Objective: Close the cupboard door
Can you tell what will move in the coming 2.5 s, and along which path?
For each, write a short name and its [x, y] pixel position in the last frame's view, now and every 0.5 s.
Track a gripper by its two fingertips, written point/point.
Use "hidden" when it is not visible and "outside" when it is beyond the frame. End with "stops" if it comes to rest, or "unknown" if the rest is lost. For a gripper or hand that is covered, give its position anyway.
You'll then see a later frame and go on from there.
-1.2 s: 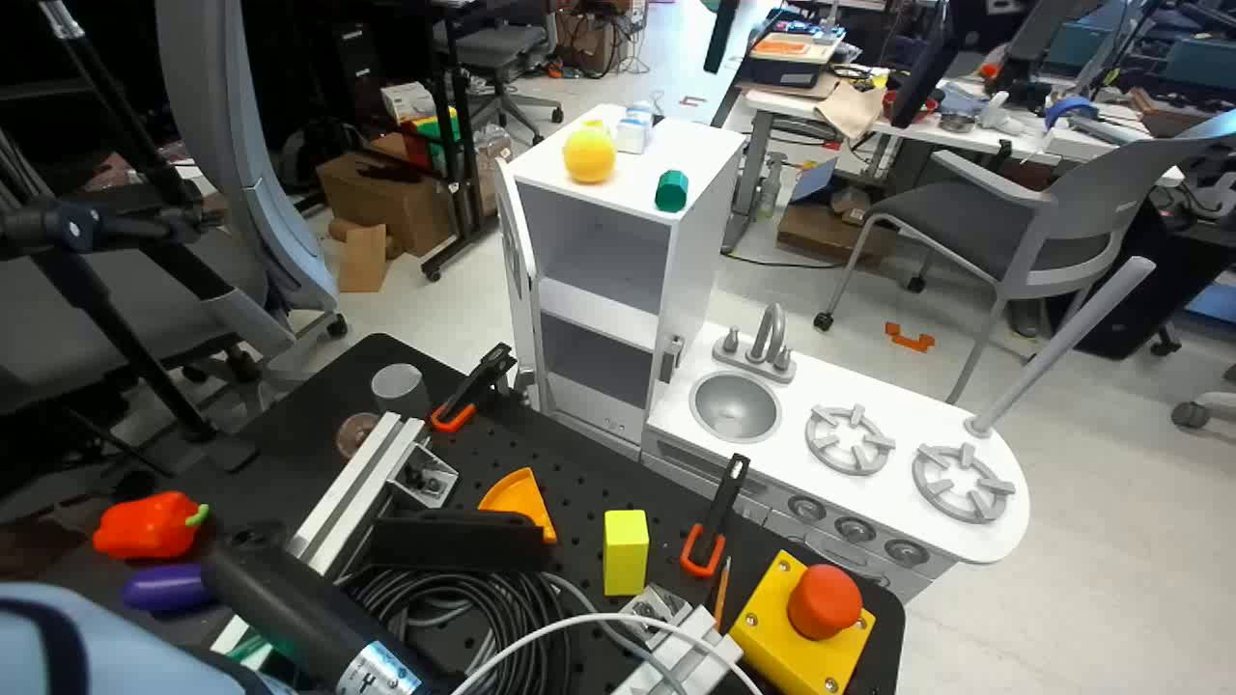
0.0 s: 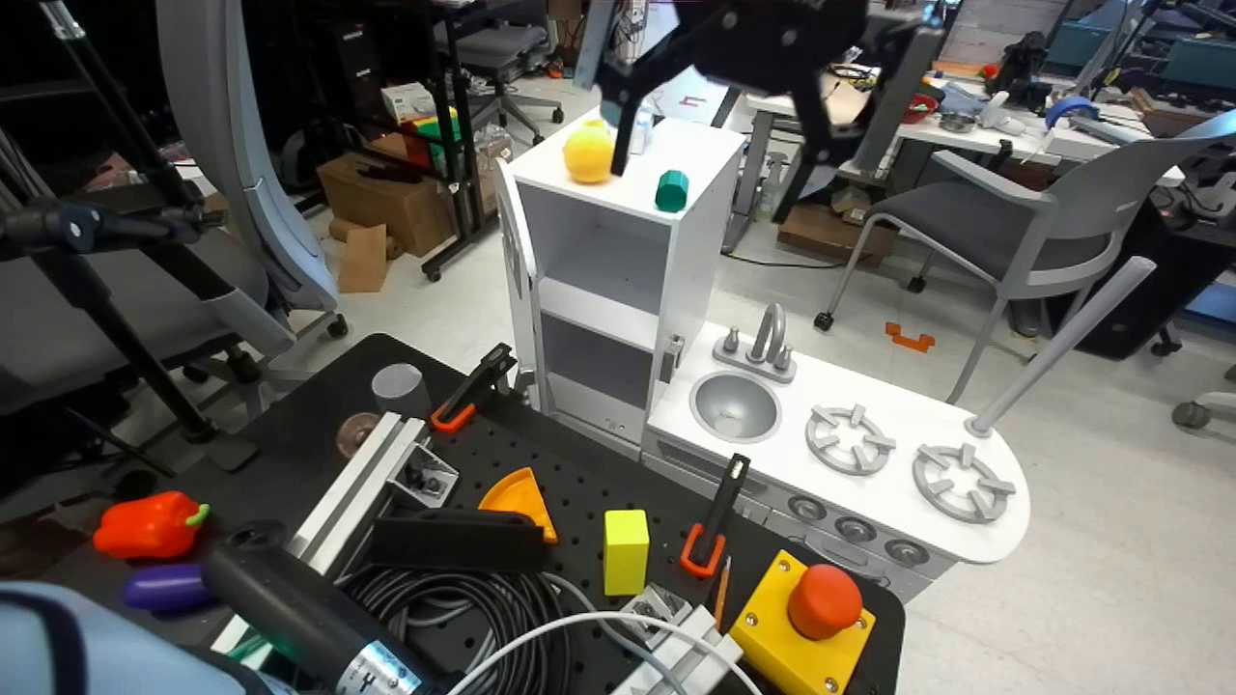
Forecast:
white toy cupboard door: [521, 288] [521, 288] [521, 288] [521, 291] [539, 301] [556, 309]
black Robotiq gripper: [616, 174]/[778, 218] [548, 217]/[689, 248] [480, 261]/[600, 278] [453, 278]/[554, 283] [501, 254]/[588, 249] [541, 236]/[620, 226]

